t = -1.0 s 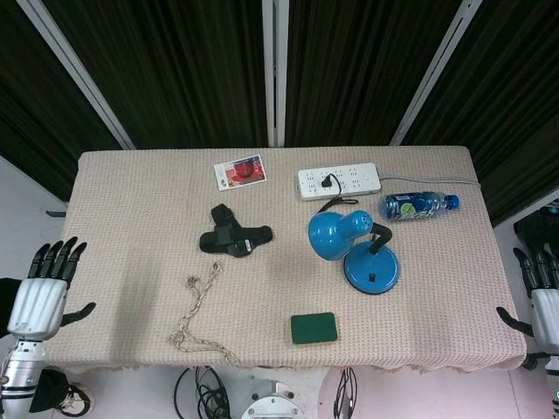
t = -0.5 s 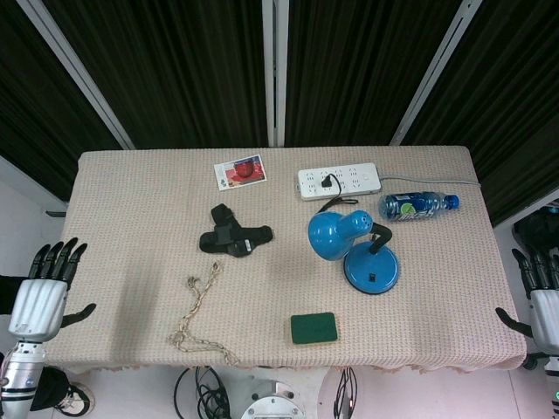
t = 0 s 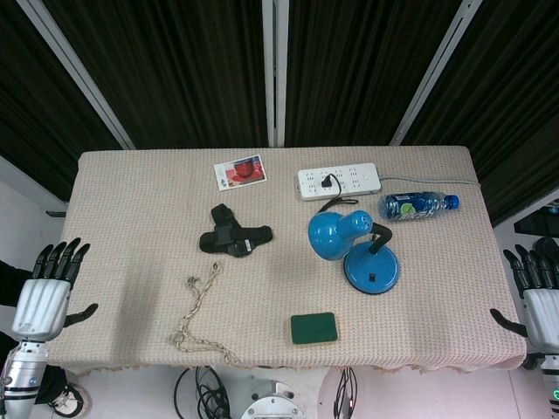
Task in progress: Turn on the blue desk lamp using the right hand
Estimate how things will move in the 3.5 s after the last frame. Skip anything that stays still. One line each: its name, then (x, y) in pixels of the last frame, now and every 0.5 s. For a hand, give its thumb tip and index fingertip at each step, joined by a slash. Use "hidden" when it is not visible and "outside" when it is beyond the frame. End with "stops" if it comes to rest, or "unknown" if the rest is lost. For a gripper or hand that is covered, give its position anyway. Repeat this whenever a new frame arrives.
left robot hand: (96, 306)/(88, 244) (96, 307)/(88, 246) (94, 308)/(86, 247) (91, 309)/(83, 249) (90, 309)/(81, 249) (88, 310)/(79, 249) (87, 310)/(78, 249) (85, 311)/(74, 250)
right robot hand: (492, 311)/(505, 251) (468, 308)/(473, 253) (427, 303)/(414, 265) (393, 303)/(377, 270) (390, 307)/(374, 275) (389, 312)/(372, 277) (392, 310)/(376, 274) (451, 306)/(451, 259)

